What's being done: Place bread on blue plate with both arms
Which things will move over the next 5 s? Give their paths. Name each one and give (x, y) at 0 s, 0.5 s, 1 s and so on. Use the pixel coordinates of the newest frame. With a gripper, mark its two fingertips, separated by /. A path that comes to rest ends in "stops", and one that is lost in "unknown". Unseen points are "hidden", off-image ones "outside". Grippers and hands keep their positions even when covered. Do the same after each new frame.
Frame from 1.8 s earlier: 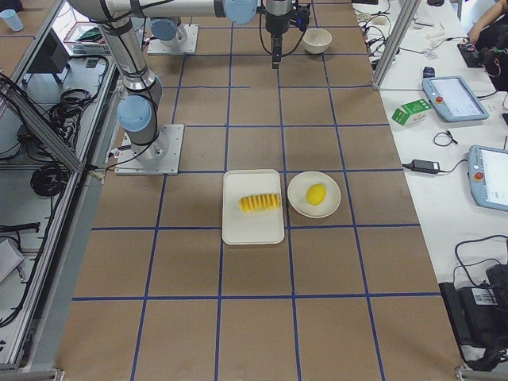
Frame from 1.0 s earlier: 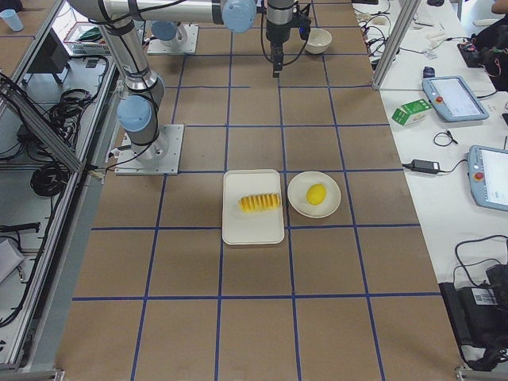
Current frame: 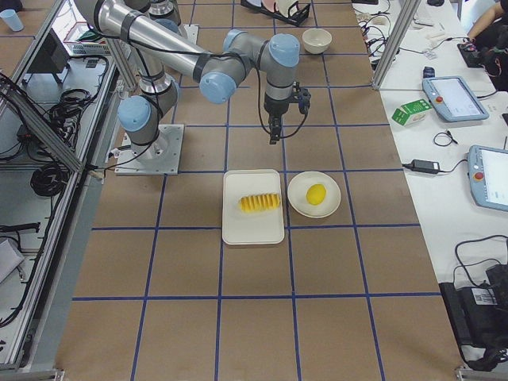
left gripper: (273, 144)/(273, 140) (268, 158)/(268, 153) (263, 171)/(264, 166) (260, 185)/(260, 179) (256, 193)/(257, 188) (258, 199)/(259, 193) (263, 203)/(263, 196) (265, 207)/(265, 200) (263, 211)/(263, 203) stops

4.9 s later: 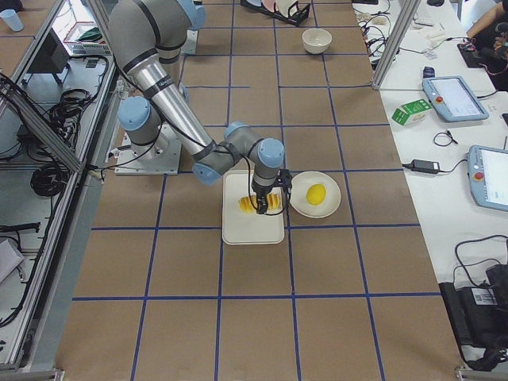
ridged yellow bread: (260, 202) (260, 202) (260, 202) (260, 201) (260, 197) (260, 193) (259, 187) (257, 175) (260, 158) (265, 137) (271, 114)
blue plate: hidden hidden hidden hidden hidden hidden (296, 11) (294, 50) (286, 71) (281, 82) (277, 86)
left gripper: (262, 214)/(261, 203) (261, 211)/(261, 202) (261, 209)/(260, 201) (260, 206)/(259, 199) (260, 202)/(259, 195) (259, 198)/(259, 192) (258, 192)/(258, 185) (257, 179)/(257, 173) (258, 162)/(258, 156) (263, 142)/(263, 135) (269, 117)/(269, 112)
right gripper: outside outside outside outside outside outside outside (291, 43)/(291, 40) (285, 60)/(285, 57) (281, 71)/(281, 68) (277, 75)/(277, 73)

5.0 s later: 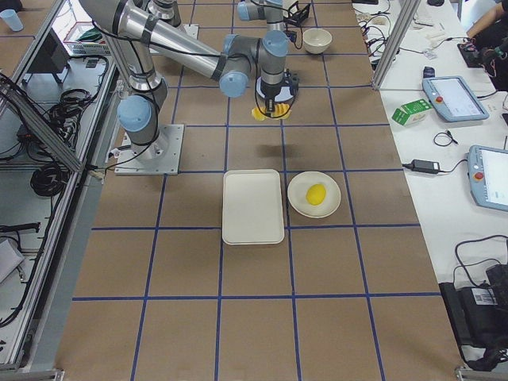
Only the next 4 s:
ridged yellow bread: (271, 112) (273, 94) (275, 79) (274, 82) (274, 86) stops
left gripper: (270, 115)/(270, 110) (272, 98)/(272, 93) (273, 82)/(273, 77) (274, 84)/(274, 78) (274, 85)/(274, 79) (275, 84)/(275, 78) (278, 77)/(278, 72) (280, 71)/(280, 66) (281, 68)/(281, 63)
right gripper: (277, 75)/(277, 73) (283, 56)/(283, 53) (289, 38)/(289, 34) outside outside outside outside outside outside

